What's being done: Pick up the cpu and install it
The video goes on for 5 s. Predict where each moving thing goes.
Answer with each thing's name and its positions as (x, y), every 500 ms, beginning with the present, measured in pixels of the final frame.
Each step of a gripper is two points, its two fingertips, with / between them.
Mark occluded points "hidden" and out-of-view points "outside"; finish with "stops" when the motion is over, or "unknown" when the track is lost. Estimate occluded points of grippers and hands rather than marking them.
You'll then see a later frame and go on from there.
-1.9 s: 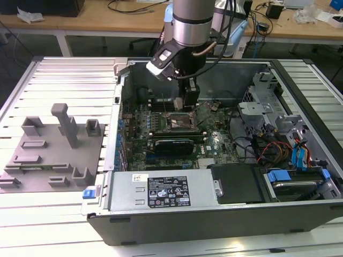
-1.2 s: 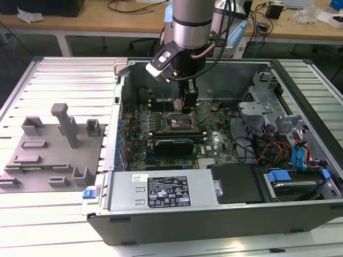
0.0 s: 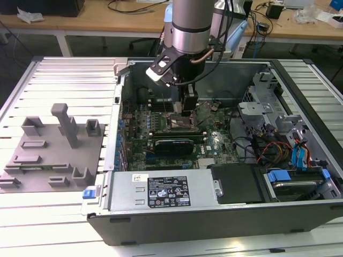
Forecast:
square silver CPU: (181, 108) (181, 109) (181, 111) (181, 113) (181, 114) (181, 115) (181, 116) stops
gripper: (185, 116)/(182, 105) (185, 118)/(182, 107) (184, 120)/(182, 108) (184, 122)/(181, 110) (184, 123)/(181, 111) (184, 123)/(181, 112) stops

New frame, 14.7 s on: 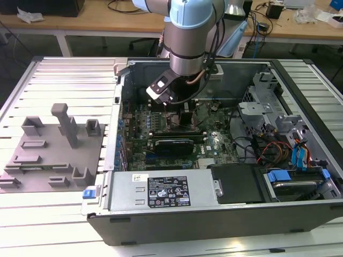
gripper: (182, 128)/(180, 115) (182, 127)/(180, 114) (182, 126)/(180, 113) (182, 126)/(180, 114) (182, 123)/(181, 118) stops

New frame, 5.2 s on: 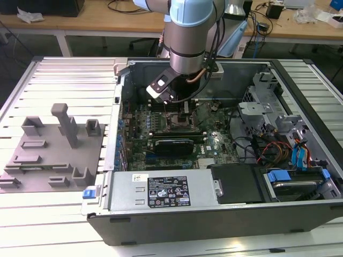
gripper: (181, 121)/(181, 121) (181, 121)/(181, 121) (181, 121)/(181, 121) (181, 121)/(181, 121) (181, 121)/(181, 121) (181, 119)/(181, 119) (182, 117)/(182, 117) (182, 114)/(182, 114) stops

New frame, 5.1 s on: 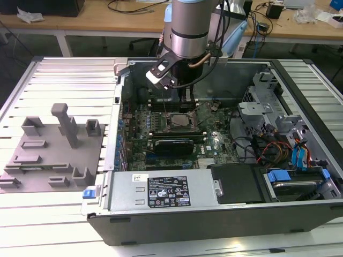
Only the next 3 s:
gripper: (183, 112)/(183, 112) (183, 111)/(183, 111) (183, 110)/(183, 110) (183, 108)/(183, 108) (183, 107)/(183, 107) (184, 105)/(184, 105) (184, 103)/(184, 103)

